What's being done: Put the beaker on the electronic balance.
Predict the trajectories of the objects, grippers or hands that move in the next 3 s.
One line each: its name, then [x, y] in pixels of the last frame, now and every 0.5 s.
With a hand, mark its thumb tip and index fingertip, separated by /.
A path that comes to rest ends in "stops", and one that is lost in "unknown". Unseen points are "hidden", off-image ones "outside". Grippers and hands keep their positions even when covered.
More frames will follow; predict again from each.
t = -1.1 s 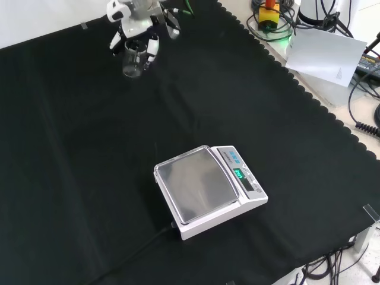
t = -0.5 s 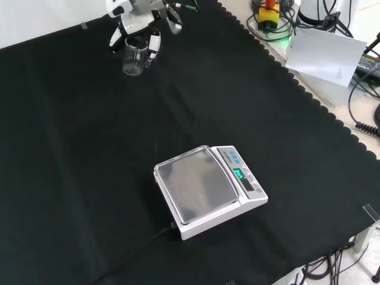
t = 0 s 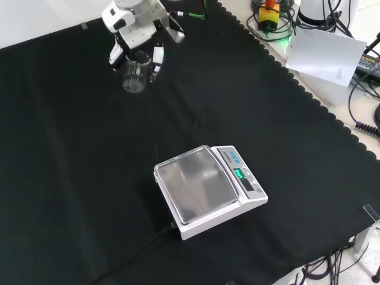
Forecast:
clear glass beaker: [137, 71] [150, 106] [172, 127] [194, 148] [195, 154] [197, 161] [199, 166]
white robot hand: [151, 80]/[116, 69] [169, 111]/[132, 109] [191, 129]/[156, 134] [213, 146]/[180, 159] [215, 151]/[182, 167] [216, 155]/[184, 176] [217, 159]/[186, 182]

